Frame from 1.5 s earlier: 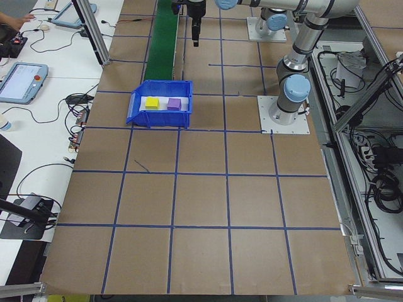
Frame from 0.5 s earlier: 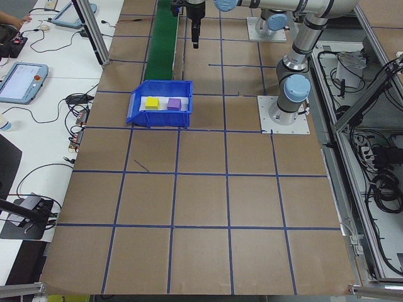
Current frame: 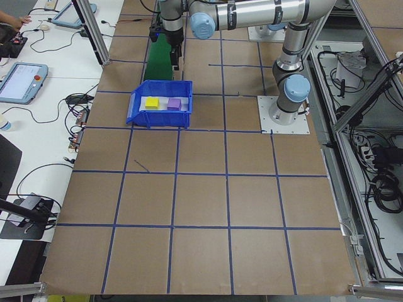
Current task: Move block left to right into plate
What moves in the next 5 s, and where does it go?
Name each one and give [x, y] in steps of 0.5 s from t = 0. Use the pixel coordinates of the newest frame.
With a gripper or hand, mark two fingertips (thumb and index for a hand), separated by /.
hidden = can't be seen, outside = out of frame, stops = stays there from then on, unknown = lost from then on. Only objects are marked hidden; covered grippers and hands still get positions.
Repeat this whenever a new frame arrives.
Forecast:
purple block: [174, 104] [174, 104] [174, 104] [174, 104] [169, 95] [163, 87] [158, 79] [158, 74] [157, 69] [156, 64] [156, 61]
person's hand: [28, 21]/[31, 18] [26, 20]/[30, 17] [24, 18]/[29, 16] stops
robot's left gripper: [177, 69]/[179, 57] [165, 94]/[169, 81] [168, 103]/[172, 90] [170, 108]/[173, 96] [173, 106]/[174, 105] [165, 96]/[165, 95] [156, 73]/[156, 72] [156, 62]/[156, 61] [156, 61]/[156, 59] [155, 68]/[157, 56] [160, 58]/[162, 45]

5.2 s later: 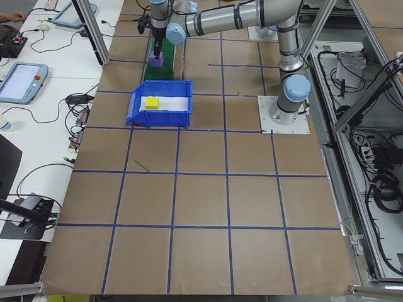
purple block: [156, 60] hidden hidden hidden [159, 44] [159, 41] [160, 38] [160, 35] hidden hidden hidden
yellow block: [152, 103] [152, 103] [152, 103] [152, 103] [153, 98] [156, 86] [157, 70] [158, 55] [159, 58] [160, 61] [161, 61]
person's hand: [21, 17]/[26, 16] [21, 17]/[26, 16] [21, 17]/[26, 16] [21, 17]/[27, 16] [22, 15]/[27, 16] [22, 11]/[28, 16] stops
robot's left gripper: [157, 58]/[160, 46] [143, 82]/[147, 70] [143, 103]/[147, 90] [150, 109]/[151, 102] [148, 105]/[149, 103] [151, 91]/[152, 89] [153, 65]/[153, 63] [154, 55]/[155, 53] [156, 61]/[157, 57] [157, 67]/[159, 55] [157, 59]/[160, 47]

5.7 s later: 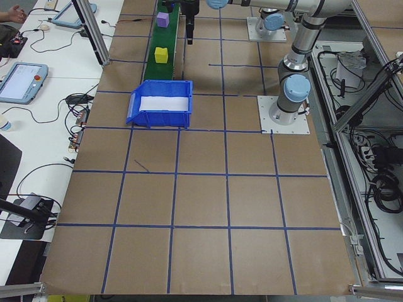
yellow block: [161, 55] [162, 51] [162, 48] [163, 44] [163, 41] [164, 37] [164, 34] [165, 31] [165, 28] [166, 24] [166, 21]
person's hand: [18, 6]/[27, 16] [17, 6]/[27, 15] [17, 7]/[27, 15] [17, 7]/[27, 15] [17, 7]/[27, 15] [16, 6]/[27, 12] [15, 5]/[26, 7] [16, 5]/[26, 8] stops
robot's right gripper: [163, 6]/outside [157, 9]/[159, 2] [158, 15]/[160, 10] [163, 13]/[164, 11] outside outside outside outside outside outside outside

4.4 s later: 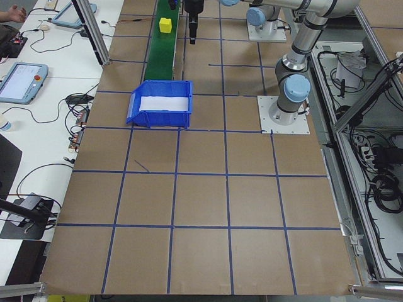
yellow block: [166, 25] [166, 22] [167, 19] [167, 17] [167, 15] [167, 14] hidden hidden hidden hidden hidden
robot's right gripper: outside outside outside [161, 8]/[166, 8] [164, 14]/[168, 14] [167, 19]/[168, 19] [169, 9]/[171, 8] outside outside outside outside

